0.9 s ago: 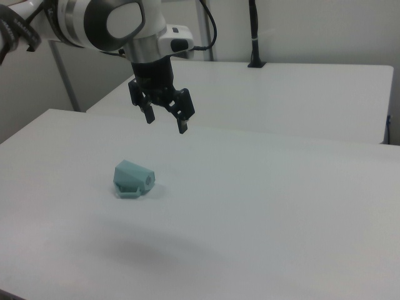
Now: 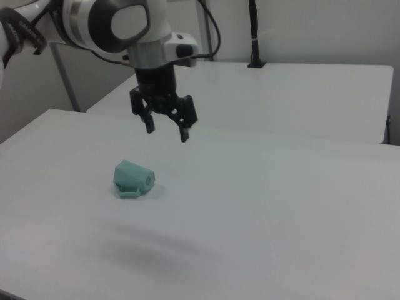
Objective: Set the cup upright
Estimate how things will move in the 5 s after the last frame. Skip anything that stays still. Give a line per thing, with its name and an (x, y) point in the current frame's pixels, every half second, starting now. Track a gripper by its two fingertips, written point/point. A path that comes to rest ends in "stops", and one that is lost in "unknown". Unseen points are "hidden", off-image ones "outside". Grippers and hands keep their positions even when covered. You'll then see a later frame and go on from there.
gripper: (183, 138)/(152, 130) (143, 111)/(117, 111) (119, 128)/(101, 138) (106, 121)/(96, 139) (104, 129)/(98, 148) (107, 138)/(102, 158) (116, 145)/(112, 164) (121, 152)/(117, 170) (130, 158)/(126, 175) (135, 168)/(134, 171) (134, 167)/(134, 169)

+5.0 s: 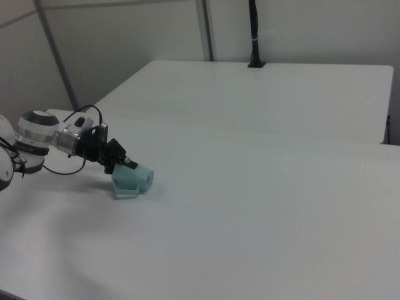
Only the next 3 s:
teal faceted mug: (132, 179) (141, 177) (149, 174) (162, 186) (163, 192) stops
gripper: (134, 167)/(134, 169) (140, 149)/(139, 150) (160, 174)/(158, 173) (174, 189)/(172, 188) (173, 195)/(171, 193) (179, 197)/(166, 186) (178, 163)/(156, 151)

